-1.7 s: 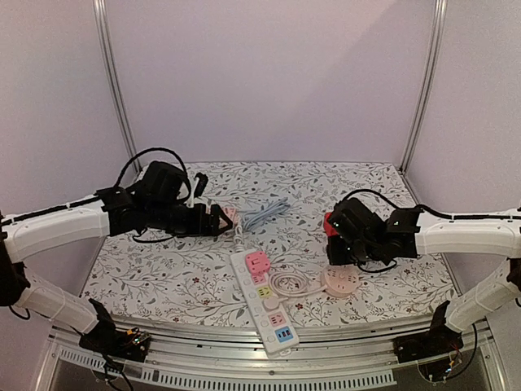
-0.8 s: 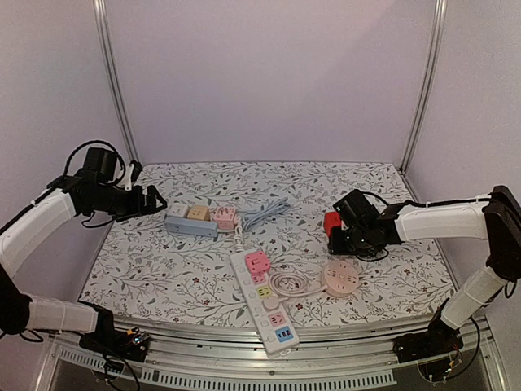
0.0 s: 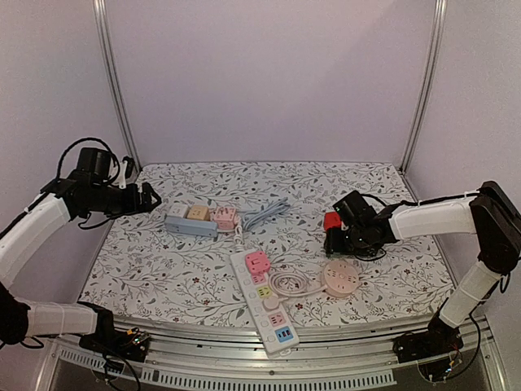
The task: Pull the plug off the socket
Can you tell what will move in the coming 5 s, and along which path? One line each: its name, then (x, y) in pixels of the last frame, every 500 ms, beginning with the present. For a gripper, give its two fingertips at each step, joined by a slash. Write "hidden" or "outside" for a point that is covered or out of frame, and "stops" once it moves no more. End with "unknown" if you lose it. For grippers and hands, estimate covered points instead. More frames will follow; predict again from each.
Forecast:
white power strip with colored sockets: (264, 301) (264, 301) (264, 301) (264, 301) (264, 301) (264, 301) (264, 301) (263, 301) (261, 299) (256, 297) (252, 295)
round pale pink socket hub: (340, 279) (340, 279) (340, 279) (340, 279) hidden hidden hidden (340, 283) (339, 283) (337, 286) (333, 289)
round pale corded plug: (271, 303) (271, 303) (271, 303) (271, 303) hidden hidden hidden hidden hidden hidden (259, 298)
robot's left gripper: (134, 207)/(160, 201) (133, 207)/(159, 201) (155, 229)/(180, 223) (184, 254)/(209, 248) (200, 263)/(225, 255) (198, 267)/(223, 258) (197, 267)/(223, 258) (197, 266)/(223, 257) (199, 268)/(225, 260) (217, 271)/(241, 260) (229, 278)/(245, 268)
robot's right gripper: (325, 245)/(345, 247) (326, 237)/(353, 240) (319, 241)/(348, 240) (289, 264)/(320, 258) (247, 300)/(275, 287) (253, 308)/(273, 297) (258, 306)/(277, 296) (261, 303)/(272, 297) (259, 299)/(271, 293) (255, 295)/(267, 291) (252, 291)/(263, 290)

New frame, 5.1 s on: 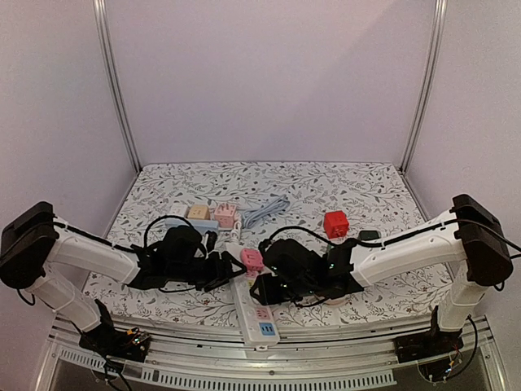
robot's right gripper: (252, 291)/(263, 290) (250, 291)/(260, 290) (250, 292)/(260, 291) (250, 293)/(260, 292) (250, 293)/(260, 292) (251, 294)/(261, 293) (256, 284)/(256, 284) (253, 297)/(262, 295) (247, 300)/(258, 297) (240, 307)/(253, 301) (246, 306)/(260, 301)

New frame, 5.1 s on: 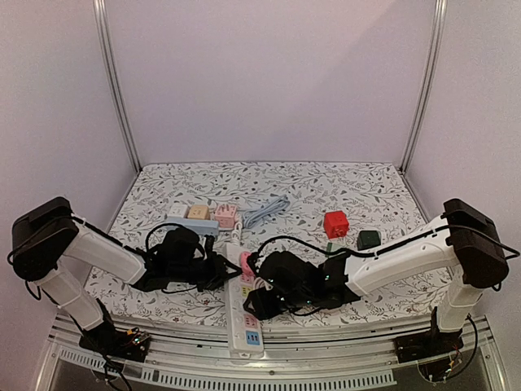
white power strip with colored sockets: (243, 299) (241, 299) (240, 299) (240, 300) (240, 300) (239, 300) (238, 300) (237, 300) (232, 299) (225, 296) (224, 296)
round pale pink socket hub: (327, 295) (327, 296) (327, 297) hidden hidden (327, 302) hidden hidden hidden (389, 293) (402, 293)
round pale corded plug: hidden hidden hidden hidden hidden hidden hidden hidden hidden (322, 284) (345, 264)
robot's left gripper: (235, 276)/(240, 271) (234, 276)/(240, 271) (235, 275)/(241, 271) (234, 275)/(240, 270) (235, 276)/(242, 272) (234, 275)/(240, 271) (234, 276)/(240, 272) (233, 277)/(239, 273) (228, 274)/(235, 271) (223, 271)/(229, 268) (224, 272)/(230, 269)
robot's right gripper: (246, 307)/(260, 301) (243, 307)/(252, 302) (243, 305)/(252, 301) (241, 309)/(250, 304) (243, 310)/(253, 304) (244, 307)/(253, 303) (244, 310)/(254, 304) (253, 309)/(263, 303) (280, 297)/(290, 292) (317, 273)/(327, 270) (341, 256)/(351, 256)

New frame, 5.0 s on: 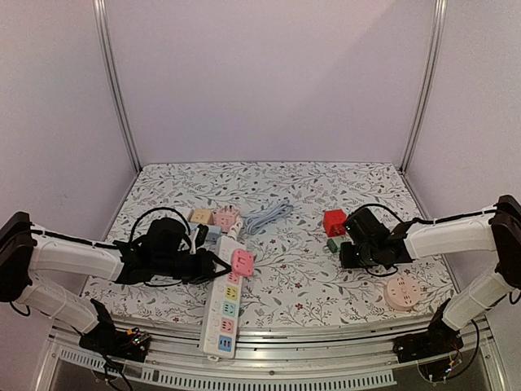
white power strip with colored sockets: (224, 296) (228, 295) (237, 289) (241, 292) (241, 292) (234, 291) stops
pink square plug adapter: (243, 262) (247, 259) (258, 250) (264, 252) (264, 252) (258, 253) (254, 253) stops
bundled light blue cable: (268, 216) (270, 219) (281, 226) (278, 227) (278, 227) (277, 227) (275, 227) stops
blue power strip with cube adapters: (203, 223) (205, 227) (210, 230) (213, 232) stops
robot's left gripper: (224, 271)/(230, 269) (228, 268)/(234, 265) (239, 261)/(243, 258) (245, 264)/(250, 261) (248, 264)/(252, 262) (238, 263)/(244, 261) (233, 261)/(239, 260) stops
robot's right gripper: (341, 256)/(351, 256) (332, 243)/(358, 244) (293, 250)/(315, 250) (259, 258)/(281, 258) (253, 257)/(272, 258) (248, 253)/(264, 253) (256, 252)/(277, 254) (245, 261)/(268, 262) (242, 264)/(259, 265) (244, 259)/(255, 259) (239, 256)/(249, 257)

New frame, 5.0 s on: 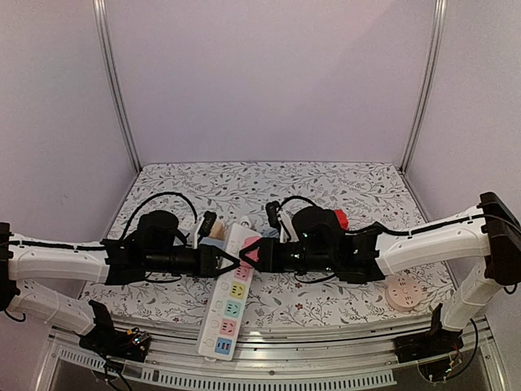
robot's right gripper: (240, 256)/(249, 257) (244, 255)/(248, 256) (243, 256)/(247, 258) (245, 255)/(248, 257) (247, 255)/(250, 257) (250, 256)/(254, 257) (252, 255)/(256, 257) (252, 255)/(255, 257) (253, 255)/(257, 256) (254, 254)/(257, 256) (249, 253)/(252, 255)

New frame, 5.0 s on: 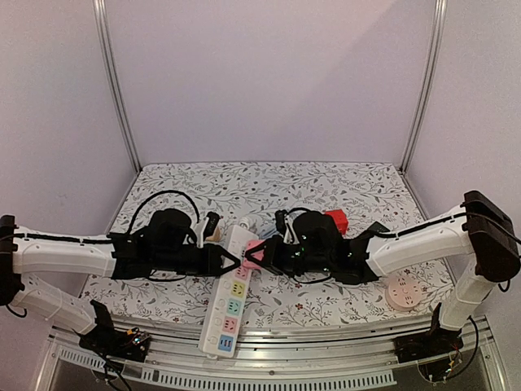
white power strip with colored sockets: (229, 291) (226, 292) (222, 291) (216, 288) (218, 287) (222, 284) (232, 276) (243, 271) (248, 268) stops
pink square plug adapter: (255, 254) (258, 256) (270, 256) (319, 247) (360, 248) (359, 247) (357, 244) hidden hidden hidden hidden
bundled light blue cable: (273, 230) (273, 230) (273, 230) (273, 230) (273, 230) (273, 229) (274, 223) (275, 219) (275, 218) stops
robot's left gripper: (231, 263)/(238, 262) (226, 266)/(234, 266) (225, 265)/(233, 264) (216, 261)/(223, 259) (219, 261)/(225, 258) (222, 258)/(228, 255) (232, 249)/(239, 246) (241, 244)/(248, 240) stops
robot's right gripper: (249, 253)/(252, 255) (253, 255)/(256, 257) (260, 258)/(264, 260) (330, 246)/(334, 248) (358, 245)/(362, 247) (354, 240)/(373, 250) (358, 229)/(384, 238) (291, 243)/(322, 242) (237, 267)/(269, 261) (228, 274)/(261, 270) (228, 273)/(258, 273)

